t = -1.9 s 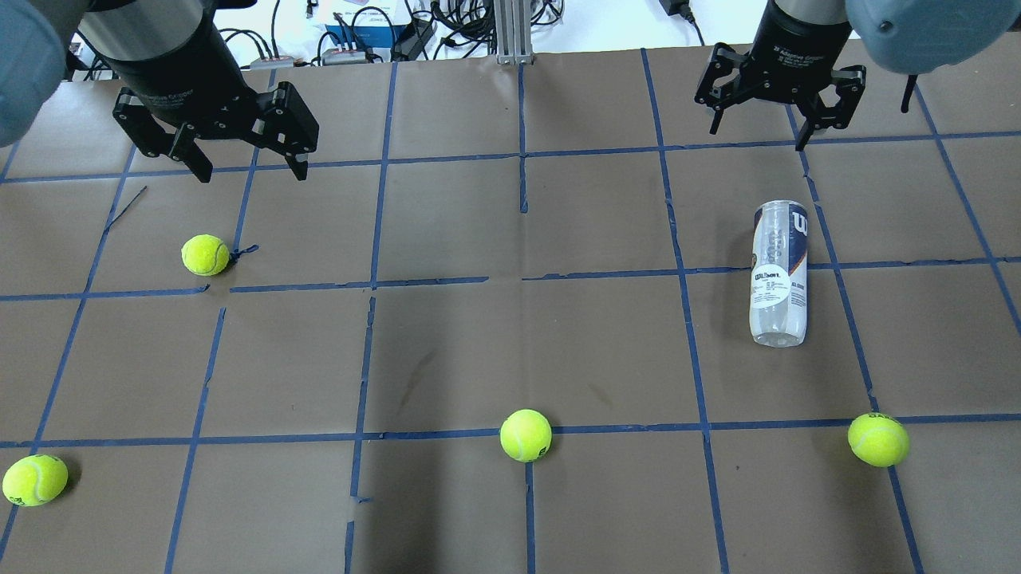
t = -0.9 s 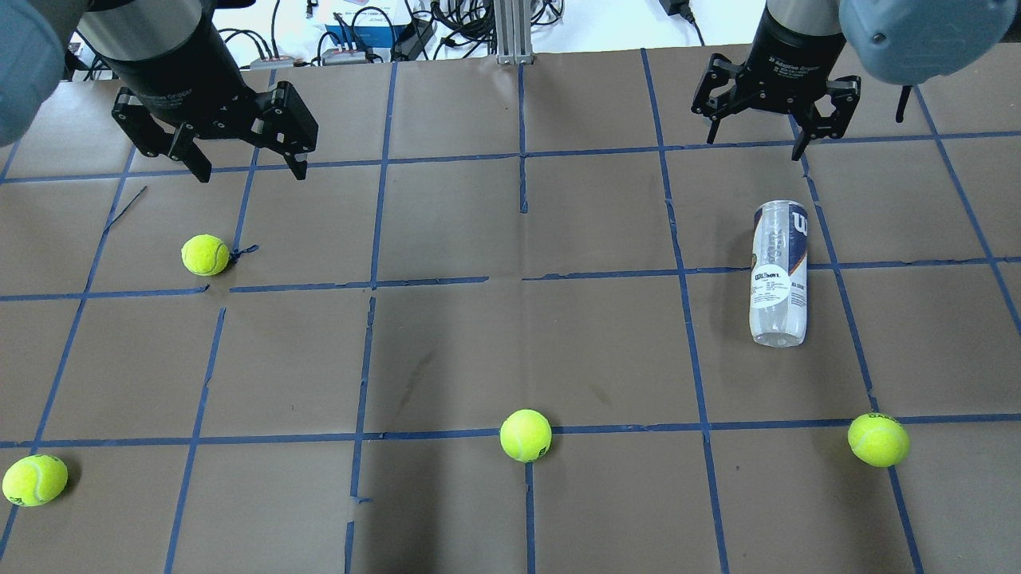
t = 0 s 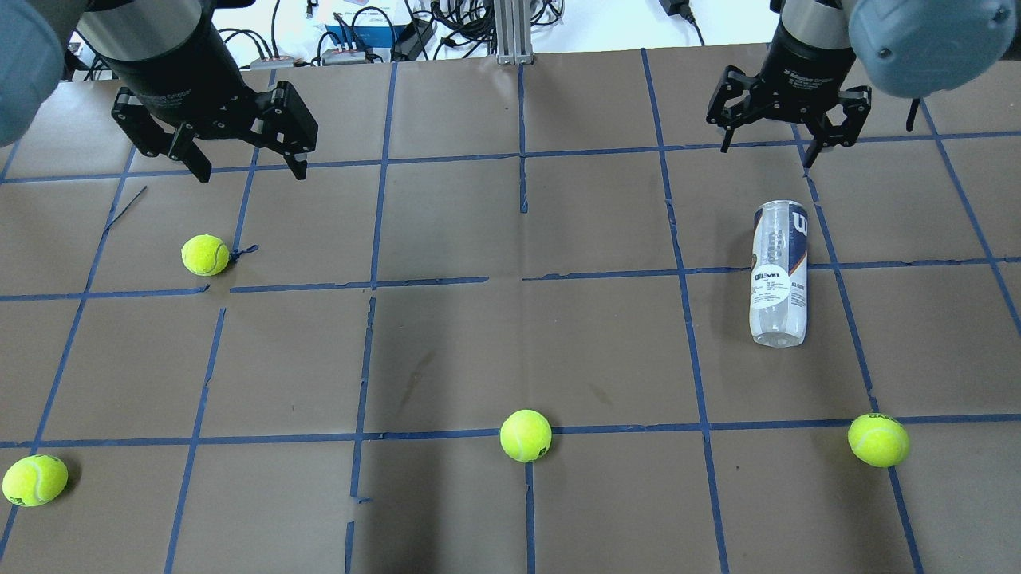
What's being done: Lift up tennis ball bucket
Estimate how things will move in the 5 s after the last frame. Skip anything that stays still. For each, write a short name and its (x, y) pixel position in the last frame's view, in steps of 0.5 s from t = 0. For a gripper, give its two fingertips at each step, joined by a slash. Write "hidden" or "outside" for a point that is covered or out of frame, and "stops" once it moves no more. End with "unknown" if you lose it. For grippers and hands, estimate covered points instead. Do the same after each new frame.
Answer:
clear tennis ball can with white and blue label: (779, 273) (779, 273) (779, 273) (777, 273) (775, 267) (747, 234) (669, 200) (591, 166) (536, 149) (516, 157) (510, 175)
robot's right gripper: (727, 147)/(803, 162) (760, 200)/(827, 215) (750, 234)/(810, 248) (746, 242)/(803, 254) (750, 242)/(797, 252) (728, 198)/(774, 199) (611, 148)/(654, 125) (531, 143)/(560, 106) (503, 156)/(520, 120) (484, 171)/(496, 132) (483, 193)/(492, 154)

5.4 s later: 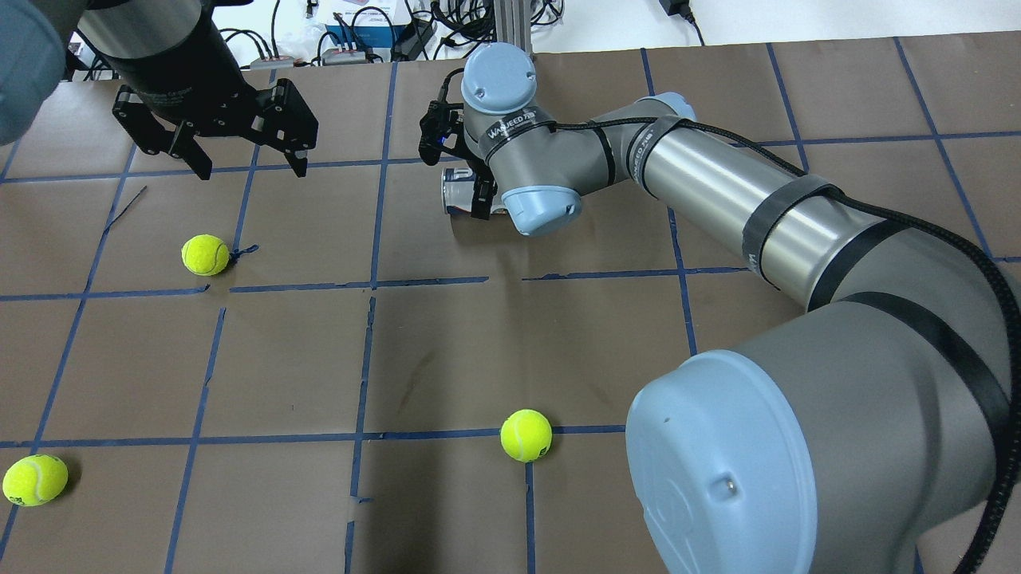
clear tennis ball can with white and blue label: (509, 190) (509, 190) (509, 190) (509, 190) (509, 190) (509, 190) (510, 188) (494, 179) (456, 161) (428, 152) (426, 158)
robot's left gripper: (214, 173)/(301, 170) (218, 166)/(303, 160) (279, 150)/(347, 137) (359, 130)/(410, 111) (414, 155)/(454, 132) (444, 185)/(479, 159) (467, 187)/(492, 166) (476, 150)/(480, 146) (443, 131)/(446, 129) (443, 138)/(446, 138) (442, 151)/(446, 151)
robot's right gripper: (484, 208)/(495, 159) (486, 203)/(499, 153) (511, 155)/(541, 107) (586, 124)/(641, 94) (645, 141)/(708, 122) (676, 173)/(742, 157) (694, 172)/(761, 159) stops

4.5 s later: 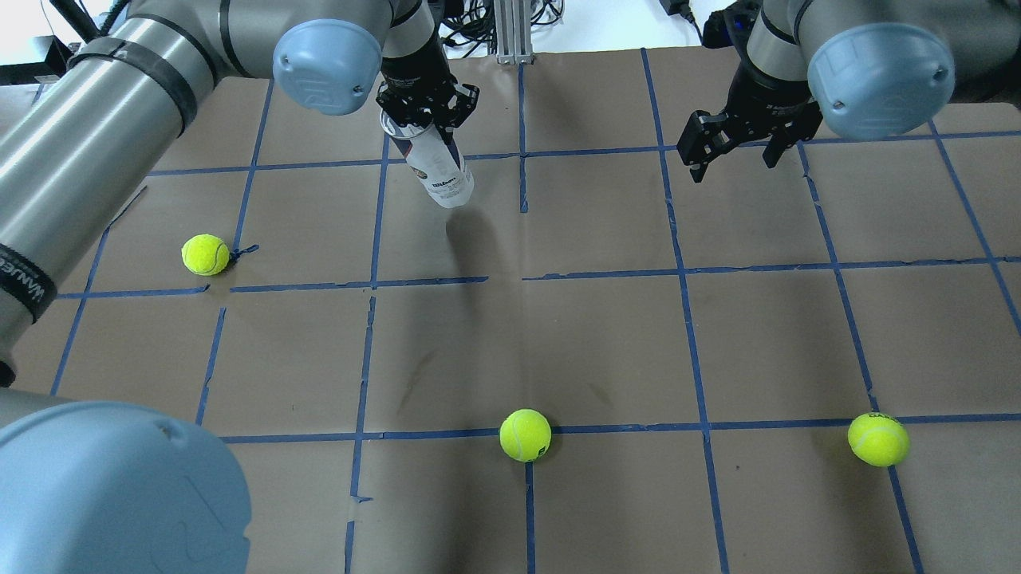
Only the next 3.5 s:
robot's left gripper: (443, 138)/(446, 138) (442, 151)/(446, 152) (434, 152)/(455, 155) (389, 116)/(452, 124) (303, 117)/(380, 123) (270, 156)/(351, 158) (249, 165)/(331, 160) (248, 165)/(331, 160)

